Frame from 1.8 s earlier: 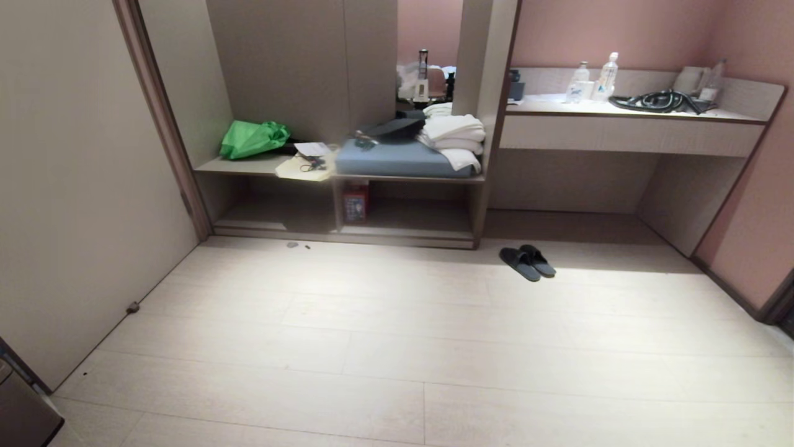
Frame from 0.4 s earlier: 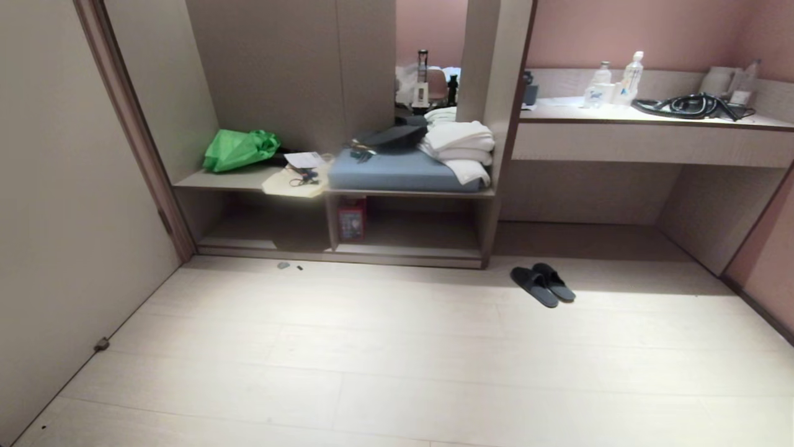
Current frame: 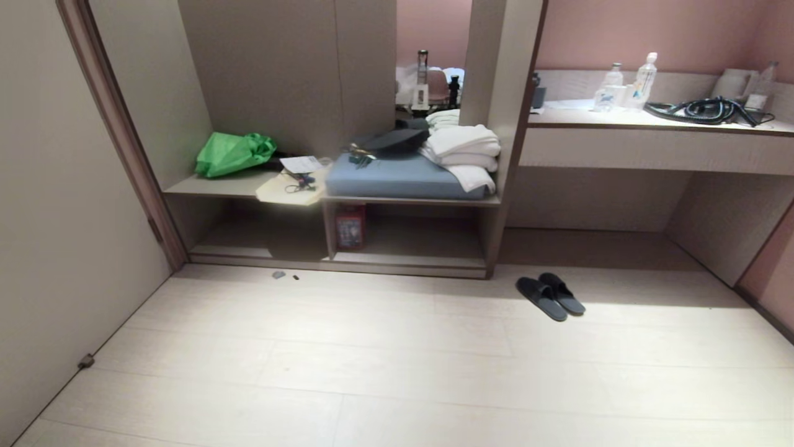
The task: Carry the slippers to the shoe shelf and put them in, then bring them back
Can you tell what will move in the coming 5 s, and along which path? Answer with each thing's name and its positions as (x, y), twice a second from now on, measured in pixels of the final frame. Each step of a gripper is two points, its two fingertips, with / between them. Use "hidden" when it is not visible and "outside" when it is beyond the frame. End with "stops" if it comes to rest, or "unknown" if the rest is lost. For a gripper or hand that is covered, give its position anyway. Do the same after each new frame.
dark slipper: (542, 299) (550, 314) (562, 333) (575, 355) (589, 377) (600, 398) (613, 423) (623, 440) stops
dark slipper: (562, 294) (573, 309) (584, 327) (599, 348) (615, 368) (627, 388) (642, 412) (653, 430) stops

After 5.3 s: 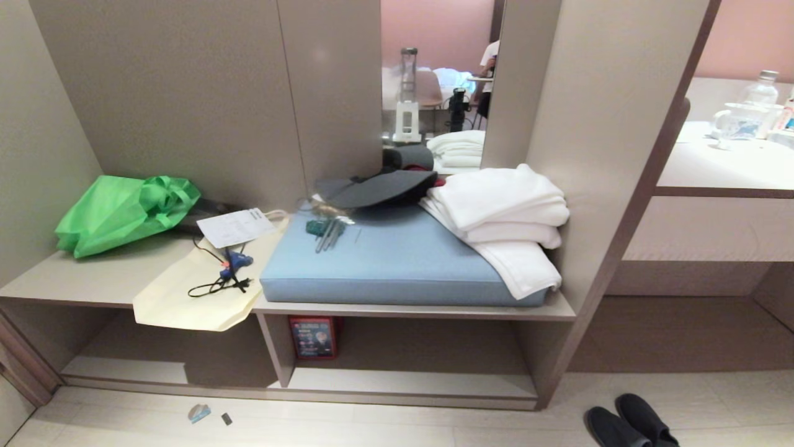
dark slipper: (623, 444) (598, 445) (566, 445) (537, 446) (509, 446) (501, 443) (504, 431) (506, 416) (509, 401) (512, 385) (515, 369)
dark slipper: (654, 435) (631, 436) (601, 439) (573, 440) (545, 442) (536, 435) (539, 421) (542, 405) (545, 388) (550, 372) (554, 356)

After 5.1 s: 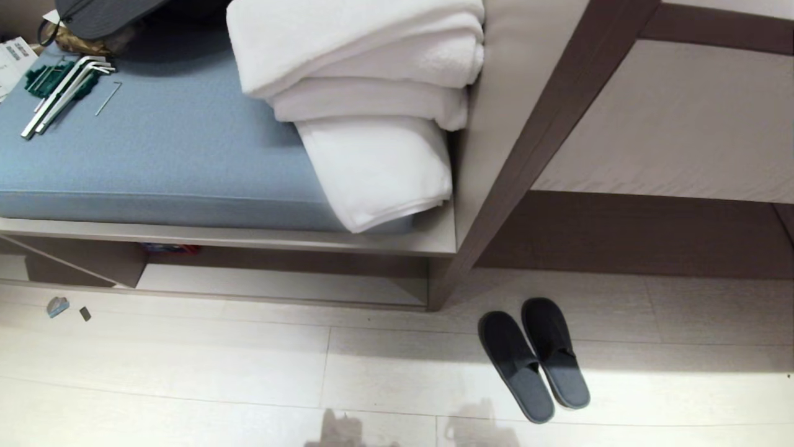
dark slipper: (516, 365) (520, 350) (525, 335) (531, 321) (539, 309) stops
dark slipper: (555, 351) (561, 336) (569, 321) (578, 308) (590, 295) stops
robot's right gripper: outside outside outside outside outside outside (779, 434)/(782, 433) (681, 362)/(682, 361) (615, 349)/(617, 347) (591, 361)/(622, 346) (572, 333)/(614, 316)

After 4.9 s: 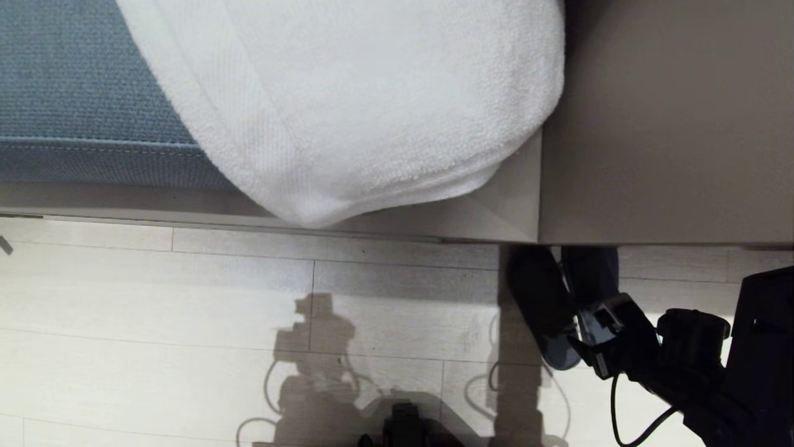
dark slipper: (542, 305) (543, 305) (543, 304) (536, 293) (538, 287) (549, 290) (564, 297) (577, 306) (587, 319) (598, 332) (614, 326)
dark slipper: (594, 292) (594, 292) (594, 292) (592, 285) (588, 280) (599, 284) (618, 292) (635, 302) (646, 312) (658, 322) (680, 317)
robot's right gripper: (575, 341)/(614, 324) (568, 328)/(614, 313) (559, 311)/(607, 302) (549, 290)/(596, 283) (554, 284)/(583, 280) (567, 277)/(569, 277) (584, 278)/(585, 278) (608, 306)/(610, 306) (614, 339)/(616, 338) (622, 327)/(624, 326) (638, 309)/(640, 309)

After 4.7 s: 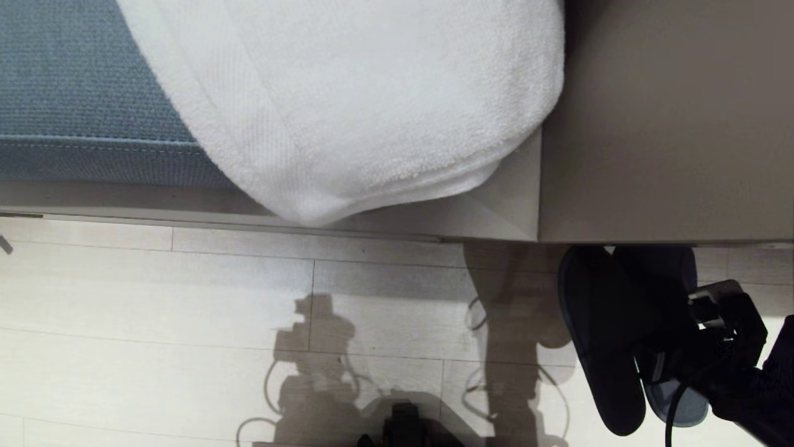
dark slipper: (603, 338) (623, 317) (658, 323) (723, 363) (766, 400) (780, 428) (784, 437) stops
dark slipper: (664, 327) (695, 309) (736, 318) hidden hidden hidden hidden hidden hidden hidden hidden
robot's right gripper: (627, 320)/(629, 320) (653, 298)/(655, 298) (687, 309)/(689, 308) (738, 344)/(741, 343) outside outside stops

